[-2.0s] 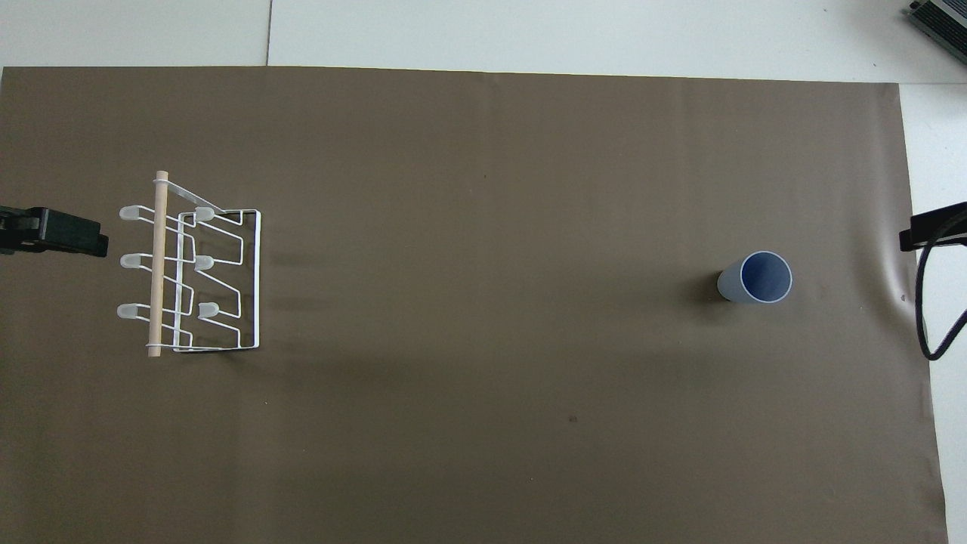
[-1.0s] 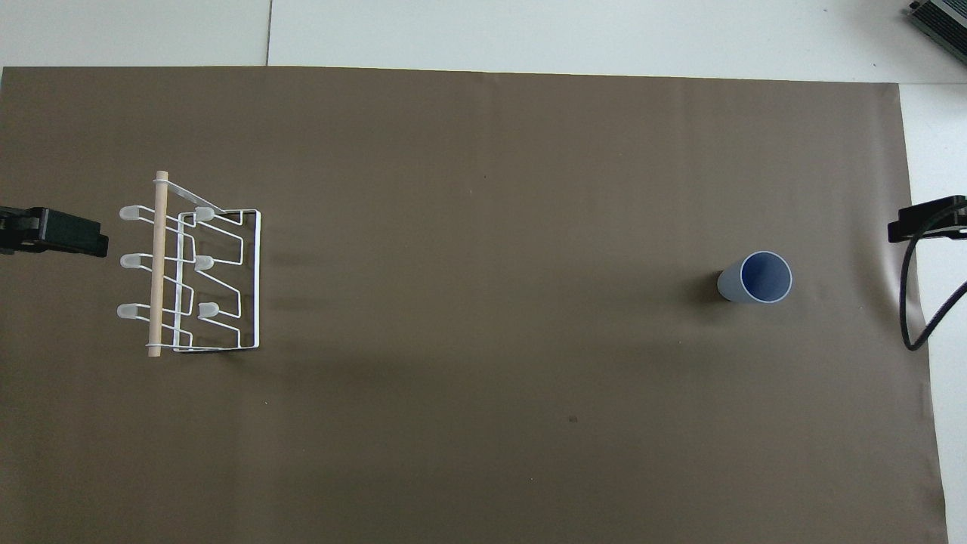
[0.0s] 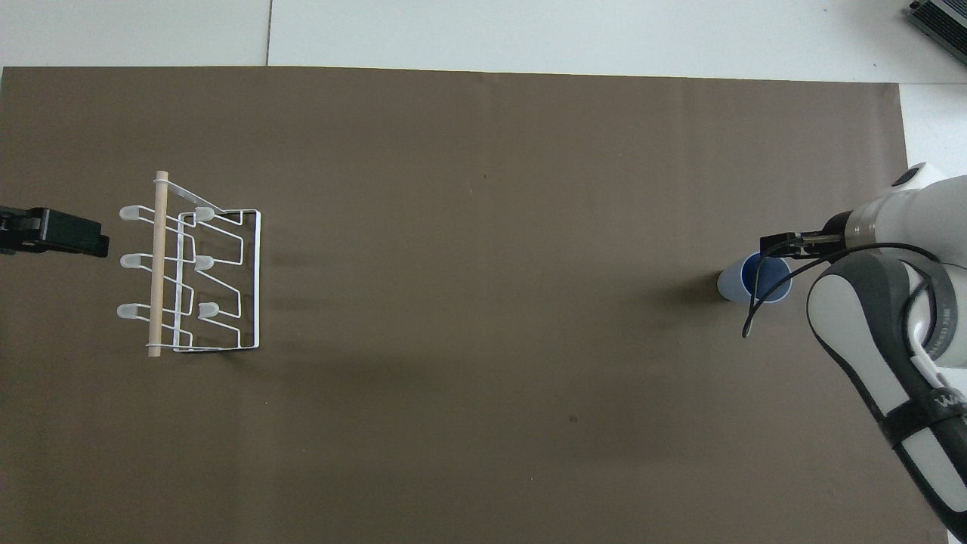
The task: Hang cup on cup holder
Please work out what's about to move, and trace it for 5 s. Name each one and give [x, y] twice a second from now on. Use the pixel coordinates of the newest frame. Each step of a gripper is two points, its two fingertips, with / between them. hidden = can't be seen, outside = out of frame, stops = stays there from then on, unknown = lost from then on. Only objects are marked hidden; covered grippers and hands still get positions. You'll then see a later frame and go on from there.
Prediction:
blue plastic cup: [754, 278] [754, 278] [754, 278] [754, 278] [751, 274] [744, 267] [727, 259] [635, 219] [531, 195] [428, 199] [367, 201]
robot's left gripper: [98, 246]/[10, 243] [98, 246]/[10, 243] [98, 246]/[10, 243] [99, 246]/[11, 244] [99, 246]/[11, 244] [99, 246]/[11, 244] [98, 246]/[9, 244] [110, 261]/[26, 270] [126, 234]/[70, 282] [156, 198]/[154, 278] [189, 189]/[216, 274]
robot's right gripper: [821, 250]/[762, 250] [809, 257]/[752, 257] [803, 262]/[748, 261] [805, 267]/[749, 266] [784, 268]/[757, 267] [770, 270]/[766, 270] [750, 260]/[746, 260] [657, 220]/[654, 220] [561, 200]/[558, 199] [453, 203]/[449, 202] [401, 208]/[397, 207]

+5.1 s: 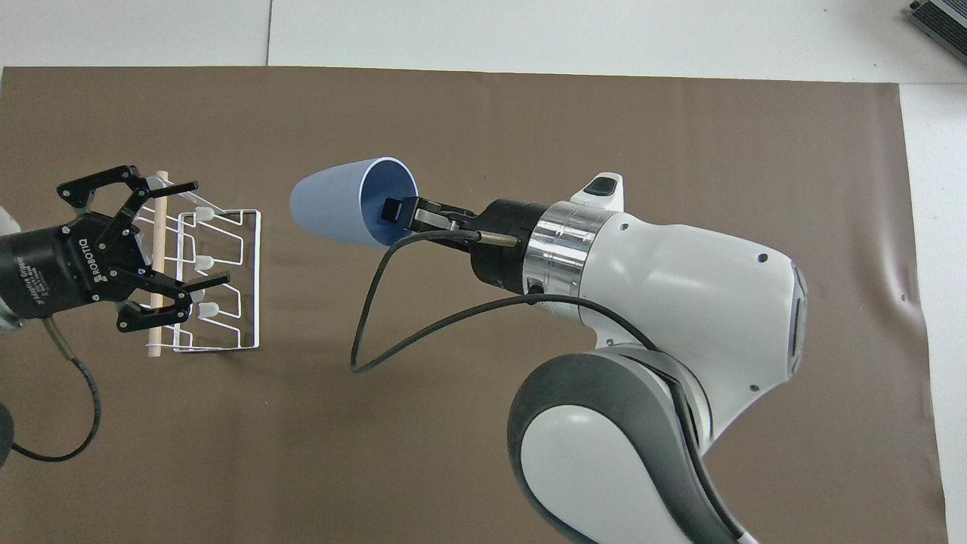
blue plastic cup: [355, 201] [320, 221] [320, 221] [320, 221] [321, 222] [321, 221] [312, 216] [308, 230] [263, 236] [209, 240] [181, 232]
robot's left gripper: [197, 185]/[227, 270] [252, 185]/[279, 271] [272, 191]/[296, 277] [280, 181]/[309, 268] [298, 182]/[325, 263] [299, 183]/[322, 251] [291, 180]/[316, 248] [293, 191]/[312, 257] [248, 203]/[257, 262] [206, 200]/[193, 251] [183, 191]/[144, 230]
robot's right gripper: [389, 211]/[385, 209] [357, 230]/[353, 228] [358, 229]/[354, 228] [358, 229]/[354, 228] [359, 229]/[355, 228] [359, 228]/[355, 226] [368, 225]/[354, 220] [401, 233]/[342, 210] [452, 196]/[400, 164] [578, 150]/[529, 123] [694, 187]/[629, 185]

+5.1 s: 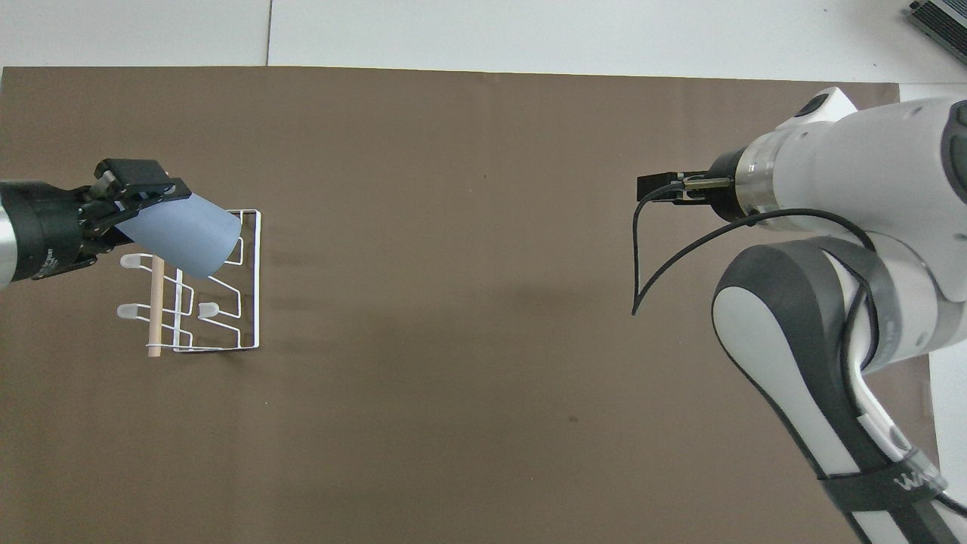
blue plastic cup: [178, 231] [178, 196] [182, 170] [186, 172] [190, 182] [201, 192] [215, 207] [215, 217] [214, 222] [219, 224] [228, 226]
robot's left gripper: [181, 188]/[140, 227] [175, 152]/[130, 179] [190, 145]/[143, 166] [196, 146]/[149, 164] [202, 161]/[157, 178] [205, 164]/[159, 180] [202, 153]/[142, 174] [178, 138]/[114, 164] [162, 150]/[88, 177] [123, 206]/[31, 216] [109, 233]/[15, 231]
robot's right gripper: [707, 192]/[642, 191] [826, 229]/[754, 229] [888, 263]/[810, 258] [909, 273]/[830, 264] [909, 276]/[830, 267] [932, 271]/[853, 260] [938, 260]/[859, 253] [941, 247]/[861, 242] stops

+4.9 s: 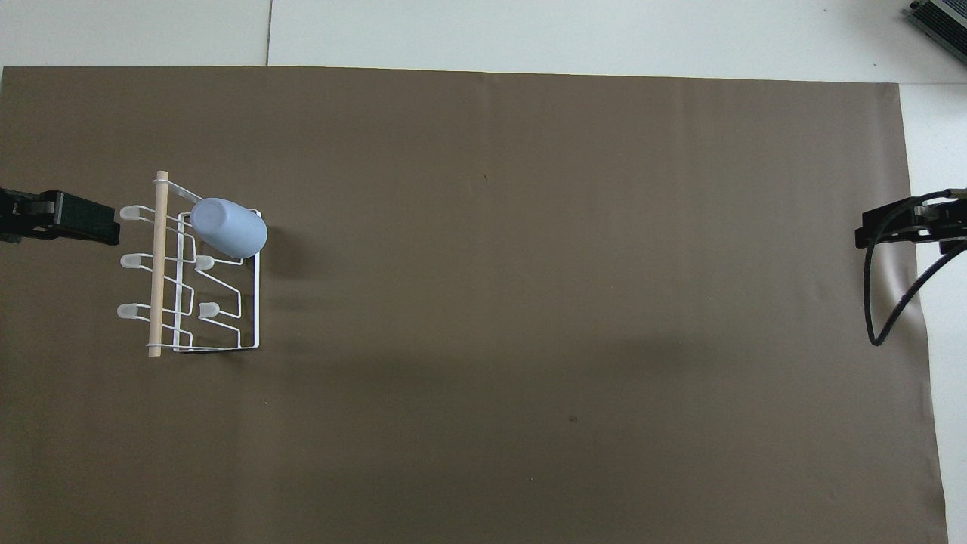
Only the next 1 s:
robot's left gripper: [110, 233]/[16, 231] [101, 244]/[7, 241] [95, 270]/outside

